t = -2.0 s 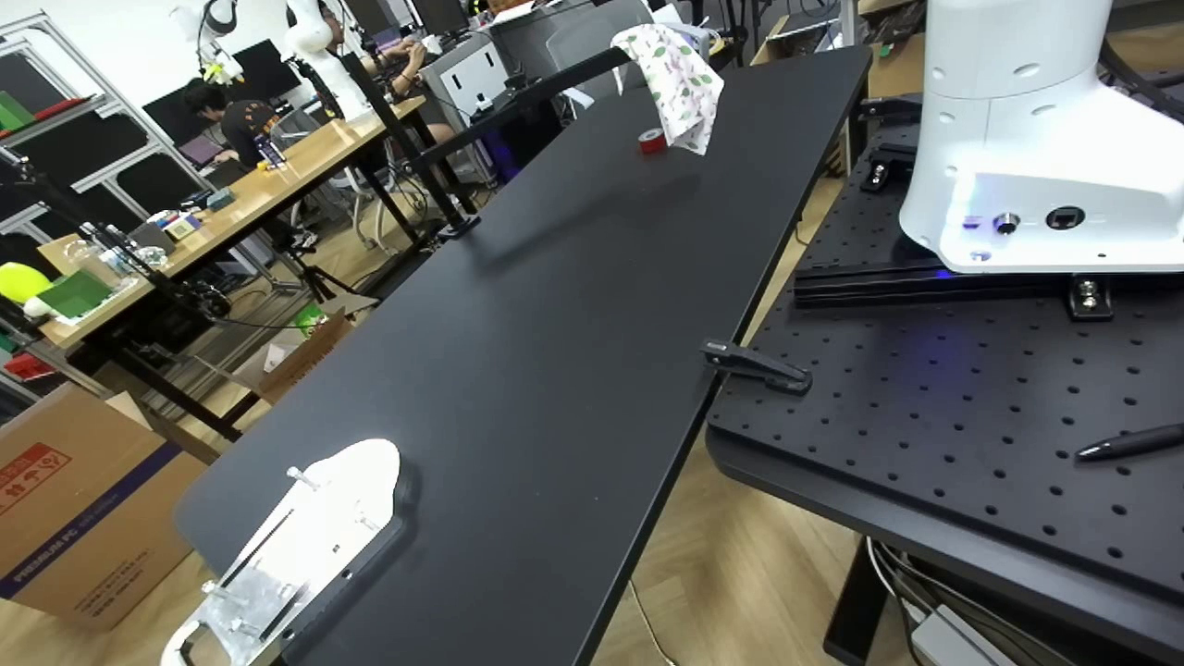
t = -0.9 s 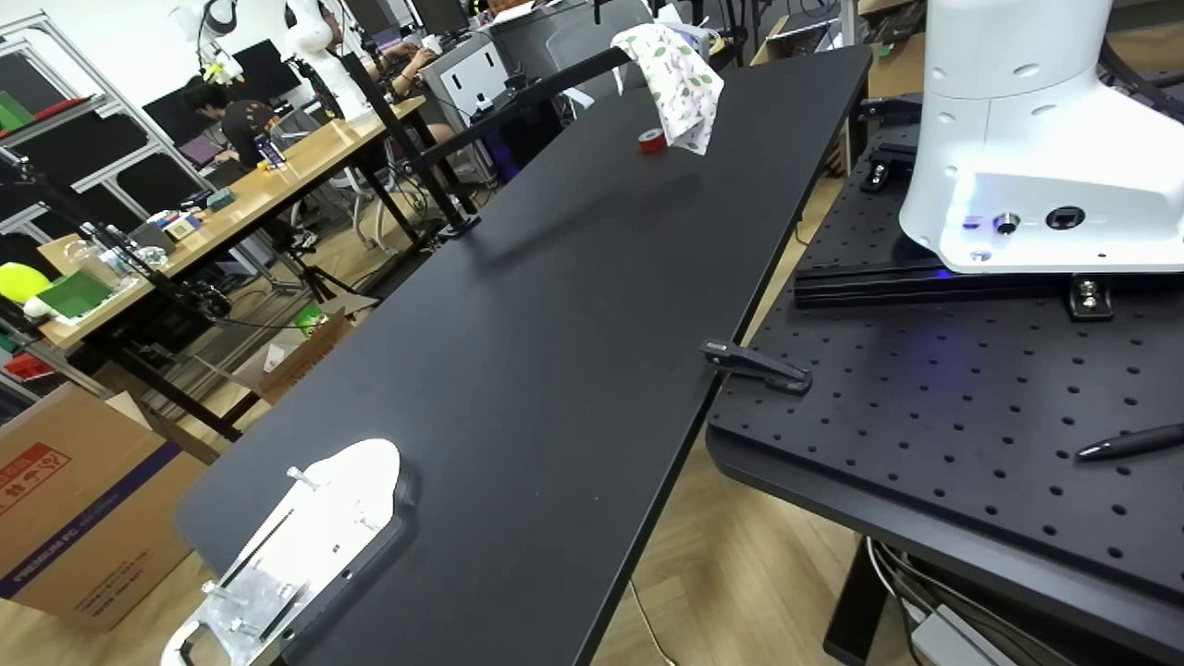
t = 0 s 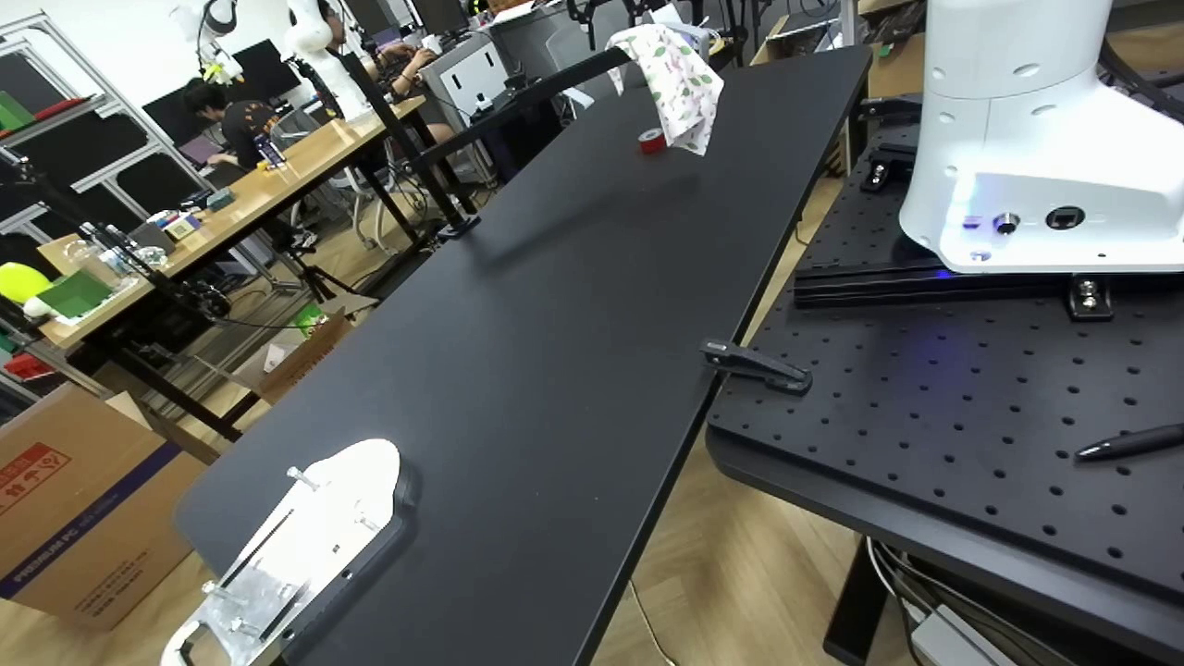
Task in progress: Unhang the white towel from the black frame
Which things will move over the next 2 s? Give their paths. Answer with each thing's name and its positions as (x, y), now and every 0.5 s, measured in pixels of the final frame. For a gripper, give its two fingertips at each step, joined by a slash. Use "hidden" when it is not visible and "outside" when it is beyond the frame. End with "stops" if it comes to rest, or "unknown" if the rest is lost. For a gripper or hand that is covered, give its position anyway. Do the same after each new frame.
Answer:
white patterned towel: (677, 83) (661, 75) (644, 67) (581, 72) (518, 141)
black robot gripper: (592, 50)/(636, 37) outside outside outside (450, 74)/(455, 72)

